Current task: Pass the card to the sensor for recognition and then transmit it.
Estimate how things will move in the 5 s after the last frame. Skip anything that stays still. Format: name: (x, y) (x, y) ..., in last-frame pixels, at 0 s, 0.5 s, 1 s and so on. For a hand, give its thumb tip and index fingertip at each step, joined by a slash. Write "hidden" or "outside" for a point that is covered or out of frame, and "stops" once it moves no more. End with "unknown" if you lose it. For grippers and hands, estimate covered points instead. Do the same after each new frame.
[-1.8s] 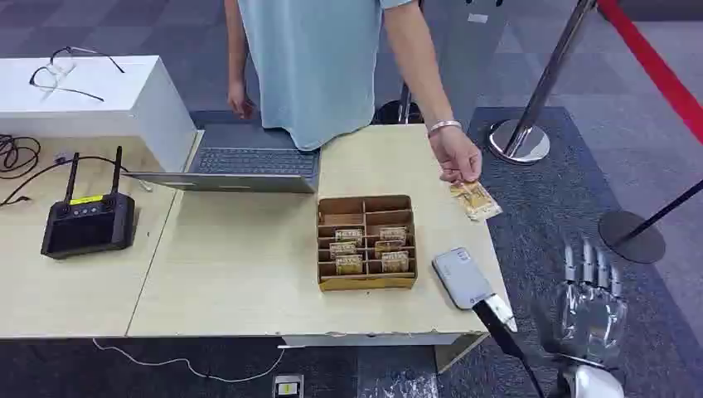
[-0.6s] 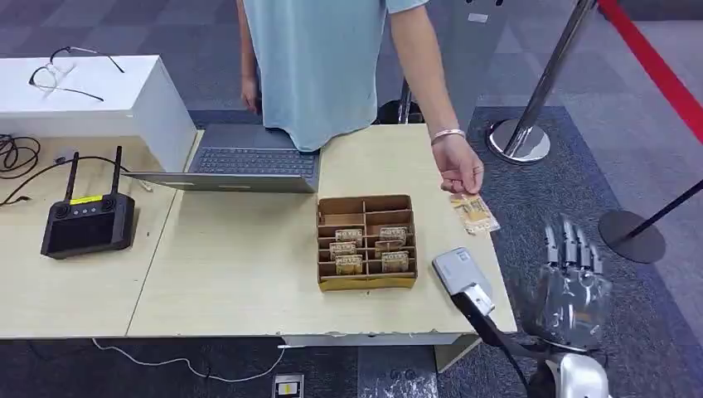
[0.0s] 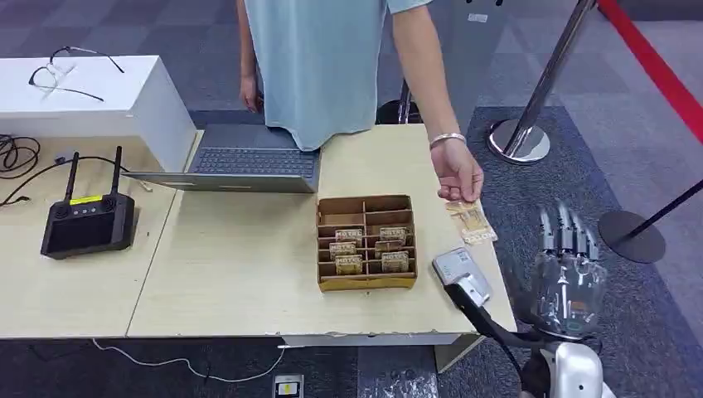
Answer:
yellow printed card: (471, 222) (491, 234) (489, 243) (487, 247) (485, 251) (484, 255) (484, 256) (477, 255) (462, 257) (448, 265) (463, 264)
robot hand: (510, 267)/(543, 210) (504, 253)/(528, 211) (500, 252)/(518, 228) (501, 254)/(498, 235) (500, 255)/(496, 239) (499, 257)/(495, 243) (497, 257)/(493, 244) (491, 256)/(484, 243) (475, 257)/(467, 245) (458, 266)/(452, 254) (473, 264)/(467, 253)
human hand on the right: (469, 200)/(457, 201) (487, 210)/(475, 213) (484, 221)/(472, 223) (480, 229)/(470, 232) (482, 235)/(470, 242) (485, 239)/(472, 249) (450, 203)/(441, 212) (390, 157)/(395, 172) (363, 143)/(379, 162) (303, 42)/(294, 62) outside

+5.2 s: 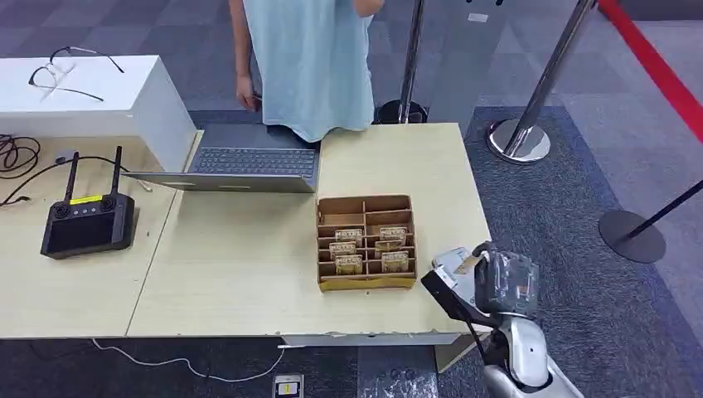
yellow printed card: (471, 262) (474, 269) (478, 276) (478, 281) (476, 281) (476, 281) (476, 280) (477, 271) (479, 263) (480, 249) (481, 226)
robot hand: (482, 262)/(476, 252) (486, 268)/(480, 258) (490, 274)/(484, 264) (491, 279)/(485, 268) (489, 281)/(482, 270) (489, 281)/(482, 270) (489, 280)/(481, 269) (490, 271)/(483, 260) (491, 262)/(485, 251) (493, 247)/(487, 237) (494, 224)/(488, 214)
human hand on the left: (258, 101)/(254, 111) (256, 104)/(251, 115) (254, 108)/(249, 119) (262, 93)/(259, 103) (269, 71)/(268, 81) (261, 89)/(256, 101) (275, 81)/(271, 92) (272, 77)/(269, 88) (270, 73)/(267, 83) (269, 79)/(266, 89) (270, 96)/(265, 108)
human hand on the right: outside outside (355, 135)/(360, 146) outside outside (309, 104)/(319, 120) (320, 115)/(325, 133) (305, 104)/(305, 119) (291, 92)/(285, 105) (286, 73)/(272, 88) (292, 51)/(273, 71)

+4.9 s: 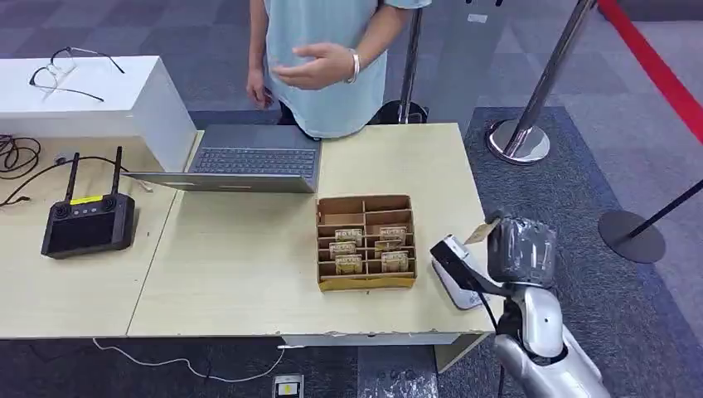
yellow printed card: (481, 232) (480, 205) (474, 181) (467, 172) (461, 172) (451, 174) (443, 175) (403, 154) (370, 137) (362, 136) (361, 140)
robot hand: (494, 230)/(488, 220) (492, 203)/(488, 192) (486, 181)/(485, 167) (481, 170)/(481, 157) (475, 168)/(470, 156) (465, 169)/(457, 157) (457, 174)/(450, 161) (452, 184)/(464, 140) (465, 198)/(496, 132) (505, 218)/(548, 151) (554, 242)/(615, 175)
human hand on the left: (270, 96)/(266, 108) (269, 99)/(263, 111) (275, 105)/(269, 116) (275, 101)/(270, 112) (265, 106)/(261, 117) (272, 100)/(270, 111) (270, 102)/(267, 113) (265, 98)/(262, 109) (259, 95)/(257, 106) (252, 95)/(250, 106) (252, 97)/(250, 108)
human hand on the right: (294, 51)/(272, 70) (281, 52)/(276, 71) (284, 72)/(286, 88) (359, 121)/(359, 142) (436, 169)/(431, 188) (438, 177)/(440, 195) (435, 173)/(435, 187) (402, 149)/(397, 160) (373, 131)/(369, 140) (362, 130)/(366, 139) (362, 130)/(367, 142)

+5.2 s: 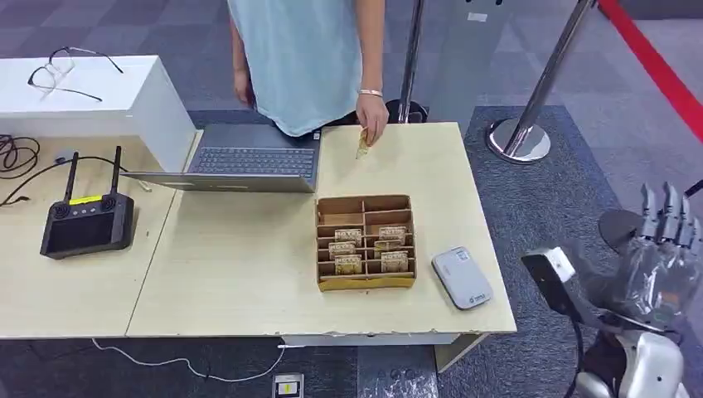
yellow printed card: (364, 143) (382, 183) (380, 178) (378, 173) (362, 154) (349, 135) (352, 127) (353, 124) (350, 126) (348, 128) (344, 130)
robot hand: (577, 253)/(646, 186) (615, 297)/(690, 231) (615, 327)/(679, 269) (615, 356)/(668, 308) (588, 338)/(637, 288) (535, 302)/(574, 253) (473, 286)/(485, 254) (429, 276)/(426, 252) (414, 273)/(412, 246) (398, 270)/(399, 240) (391, 266)/(390, 237)
human hand on the left: (254, 98)/(252, 109) (259, 96)/(257, 107) (261, 95)/(258, 105) (262, 94)/(260, 104) (261, 99)/(257, 111) (259, 111)/(250, 119) (260, 123)/(242, 121) (260, 128)/(239, 123) (258, 120)/(242, 121) (256, 113)/(246, 119) (251, 106)/(244, 115)
human hand on the right: (365, 130)/(368, 145) (389, 173)/(394, 178) (388, 168)/(393, 174) (387, 163)/(392, 170) (371, 149)/(371, 161) (354, 135)/(352, 150) (350, 129)/(353, 139) (347, 126)/(353, 133) (345, 126)/(352, 135) (343, 127)/(351, 137) (339, 129)/(347, 139)

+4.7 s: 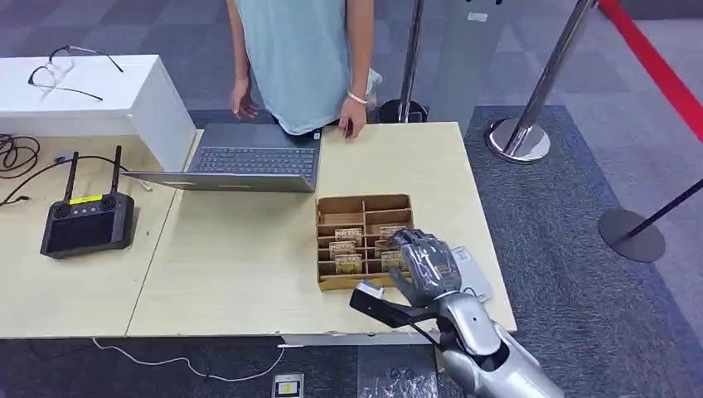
robot hand: (392, 269)/(393, 237) (390, 263)/(388, 236) (390, 259)/(386, 234) (391, 262)/(387, 234) (392, 264)/(388, 239) (392, 265)/(387, 247) (390, 264)/(386, 251) (388, 259)/(384, 248) (386, 249)/(383, 235) (384, 240)/(380, 225) (386, 248)/(383, 229)
human hand on the left: (255, 110)/(247, 119) (248, 104)/(242, 113) (242, 101)/(237, 111) (247, 96)/(245, 106) stops
human hand on the right: (343, 128)/(350, 137) (337, 130)/(344, 141) (334, 132)/(341, 143) (336, 131)/(344, 141) (334, 132)/(341, 143) stops

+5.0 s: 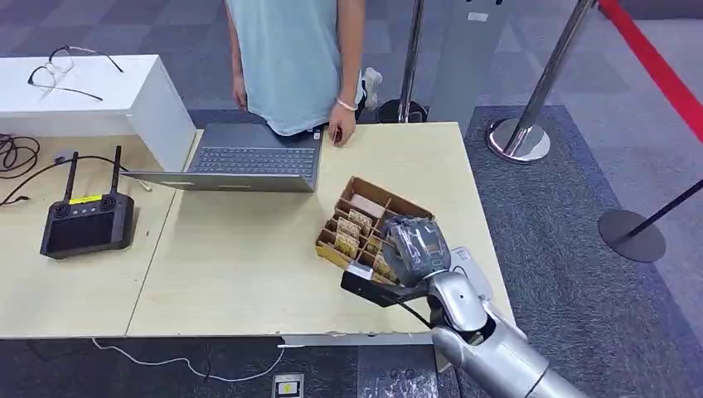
yellow printed card: (337, 135) (341, 131) (341, 131) (340, 131) (339, 132) (338, 132) (338, 132) (359, 159) (348, 177) (347, 172) (355, 145)
robot hand: (386, 248)/(383, 229) (386, 255)/(383, 230) (386, 257)/(382, 232) (392, 253)/(390, 226) (398, 248)/(397, 220) (403, 244)/(403, 215) (404, 244)/(405, 214) (408, 245)/(409, 213) (410, 246)/(408, 212) (412, 247)/(411, 213) (411, 249)/(414, 215)
human hand on the right: (332, 135)/(338, 146) (334, 132)/(341, 142) (334, 132)/(341, 143) (334, 132)/(340, 143) (333, 133)/(340, 144) (333, 133)/(339, 144) (333, 133)/(339, 144) (358, 170)/(374, 178) (351, 188)/(365, 187) (339, 178)/(355, 188) (345, 149)/(358, 160)

